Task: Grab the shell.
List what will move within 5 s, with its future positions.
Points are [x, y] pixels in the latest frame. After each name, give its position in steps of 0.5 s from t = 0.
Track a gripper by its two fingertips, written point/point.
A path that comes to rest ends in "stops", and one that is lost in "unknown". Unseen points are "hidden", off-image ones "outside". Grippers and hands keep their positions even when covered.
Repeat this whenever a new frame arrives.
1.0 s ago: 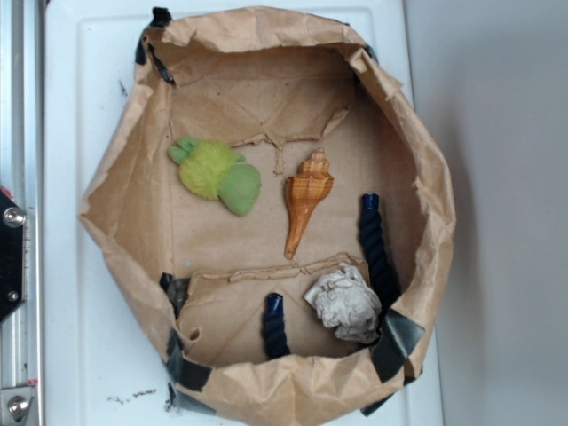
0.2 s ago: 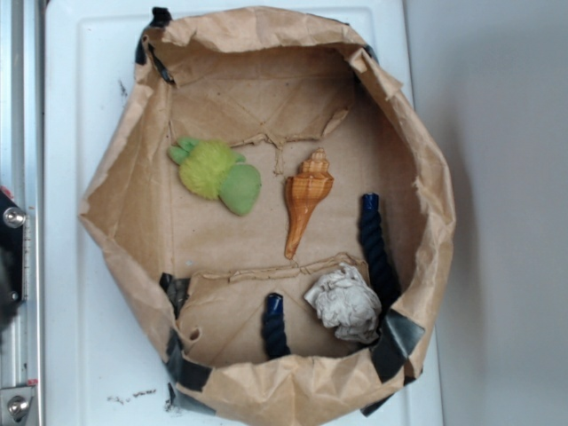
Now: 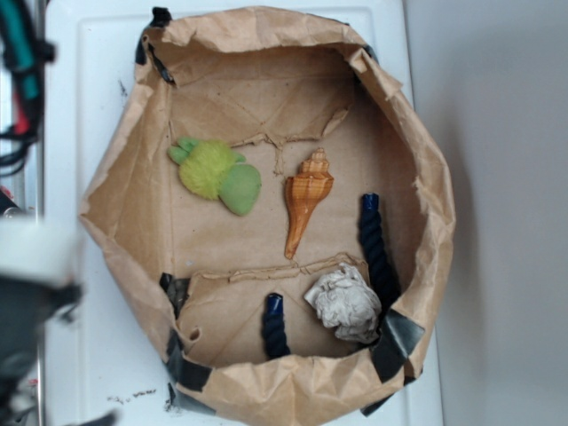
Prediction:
black robot gripper: outside [235, 164]/[257, 306] [244, 160]/[266, 297] [241, 161]/[264, 296] [239, 170]/[275, 291] [259, 183]/[320, 287] [273, 187]/[347, 278] [278, 178]/[349, 263] [284, 169]/[351, 248] [301, 172]/[365, 247] [296, 169]/[359, 240]

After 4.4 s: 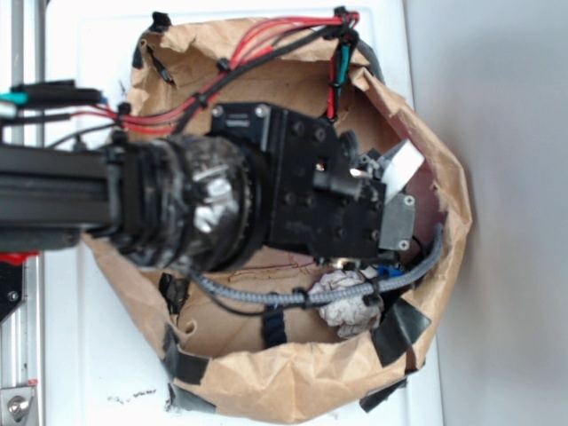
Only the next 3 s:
orange spiral seashell: hidden hidden hidden [326, 178] [333, 179] [341, 182] [346, 183]
black robot gripper: [302, 173]/[366, 248] [297, 170]/[360, 241] [292, 167]/[355, 234] [287, 164]/[349, 226] [299, 165]/[356, 220] [316, 167]/[365, 215] [327, 169]/[371, 211]

